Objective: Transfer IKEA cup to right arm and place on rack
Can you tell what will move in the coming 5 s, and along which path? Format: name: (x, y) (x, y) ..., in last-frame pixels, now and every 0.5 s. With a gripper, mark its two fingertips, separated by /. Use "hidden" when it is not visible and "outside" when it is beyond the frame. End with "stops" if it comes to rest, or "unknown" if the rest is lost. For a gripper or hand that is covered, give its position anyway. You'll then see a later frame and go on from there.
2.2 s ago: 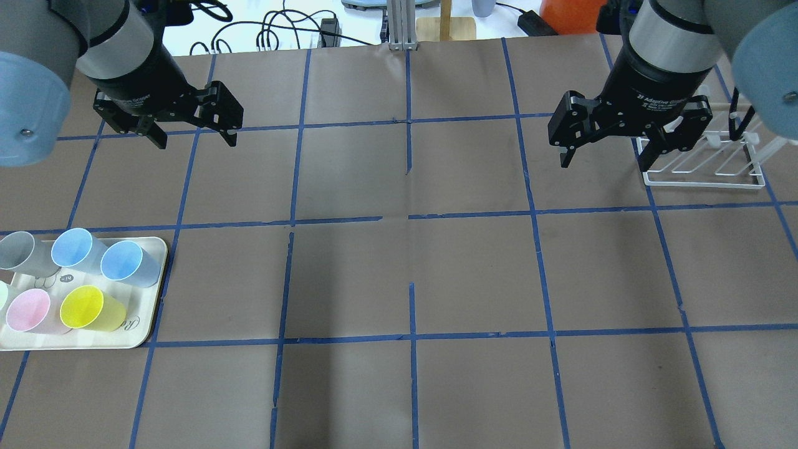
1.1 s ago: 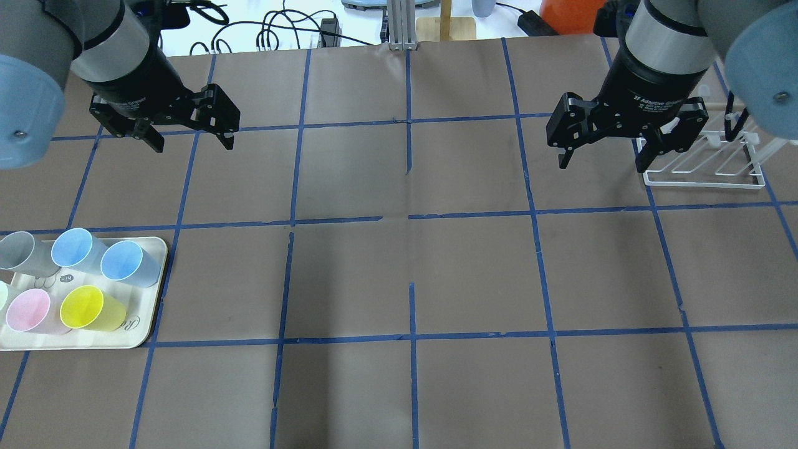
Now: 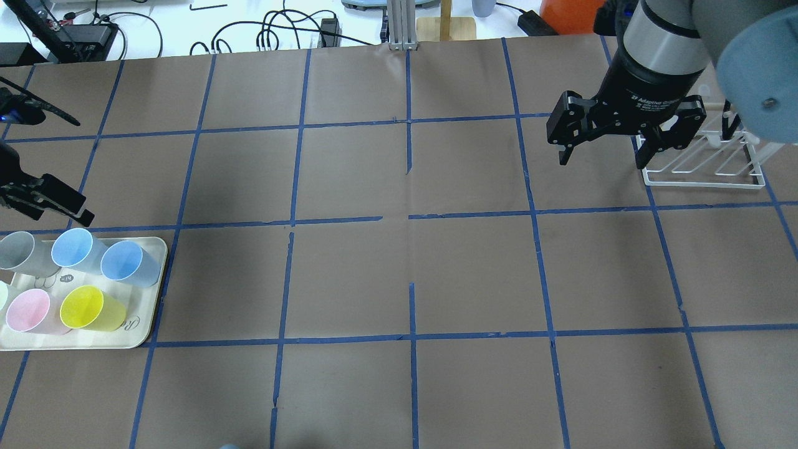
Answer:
light blue cup: (130, 263) (130, 263) (130, 263) (130, 263) (130, 263) (129, 263) (124, 258) (119, 253) (121, 237) (161, 186) (223, 128)
robot's left gripper: (41, 213)/(89, 219) (43, 235)/(87, 240) (70, 254)/(113, 256) (80, 263)/(122, 261) (88, 267)/(125, 265) (94, 269)/(126, 268) (103, 272)/(123, 271) (112, 271)/(114, 271) (94, 244)/(96, 244) (150, 196)/(151, 196) (214, 142)/(214, 140)
robot's right gripper: (566, 159)/(636, 163) (570, 153)/(641, 159) (538, 146)/(603, 166) (491, 116)/(540, 161) (462, 99)/(501, 154) (454, 92)/(488, 149) (434, 81)/(461, 143) (416, 68)/(434, 133) (399, 61)/(411, 128) (403, 55)/(409, 120) (409, 49)/(411, 114)

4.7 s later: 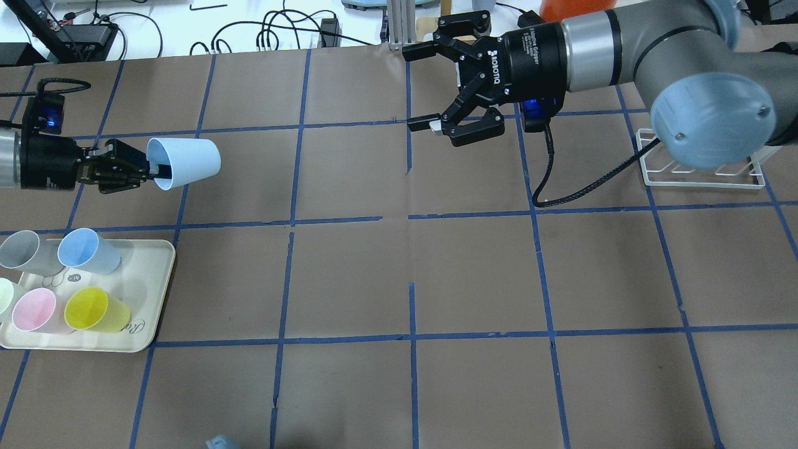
light blue cup: (183, 162) (247, 107) (293, 107) (330, 127) (336, 112) (337, 104) (339, 104) (339, 105) (333, 108) (331, 108) (345, 98)
robot's left gripper: (173, 175)/(174, 174) (245, 125)/(245, 123) (306, 133)/(305, 131) (340, 156)/(340, 155) (339, 136)/(338, 134) (341, 130)/(341, 128) (342, 131)/(342, 128) (343, 131)/(342, 129) (343, 133)/(341, 127) (343, 149)/(332, 112) (339, 161)/(326, 112)
robot's right gripper: (405, 57)/(409, 121) (411, 48)/(412, 112) (408, 48)/(410, 112) (408, 42)/(408, 105) (402, 66)/(403, 124) (377, 81)/(381, 138) (366, 77)/(369, 136) (345, 78)/(349, 139) (336, 85)/(340, 135) (336, 87)/(339, 131) (345, 80)/(347, 124)

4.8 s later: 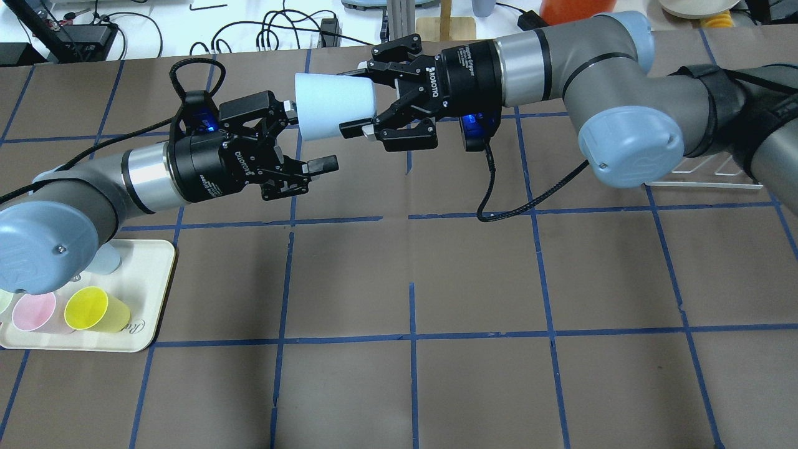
light blue cup: (334, 105) (366, 86) (399, 69) (432, 69) (477, 74) (522, 100) (578, 118) (651, 119) (711, 118) (736, 123) (734, 126)
robot's left gripper: (341, 156)/(329, 113) (339, 162)/(326, 112) (339, 162)/(326, 112) (329, 177)/(327, 128) (247, 171)/(278, 134) (151, 158)/(207, 149) (156, 128)/(222, 138) (163, 144)/(228, 153) (152, 143)/(217, 147) stops
robot's right gripper: (341, 84)/(343, 127) (368, 66)/(369, 108) (404, 49)/(402, 90) (438, 49)/(435, 88) (485, 50)/(484, 92) (527, 76)/(540, 119) (580, 114)/(612, 145) (645, 90)/(683, 116) (694, 106)/(738, 122) (729, 109)/(772, 123) (728, 112)/(770, 127)

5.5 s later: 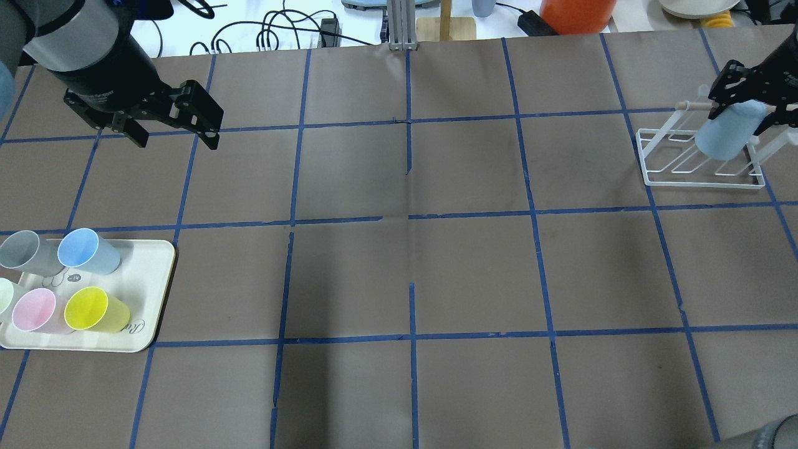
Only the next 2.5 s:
light blue cup: (732, 130) (730, 129) (717, 138) (701, 153) stops
robot's right gripper: (717, 113)/(756, 128) (715, 111)/(754, 125) (711, 109)/(757, 126) (711, 104)/(767, 124) (699, 106)/(763, 125) (652, 145)/(726, 160)

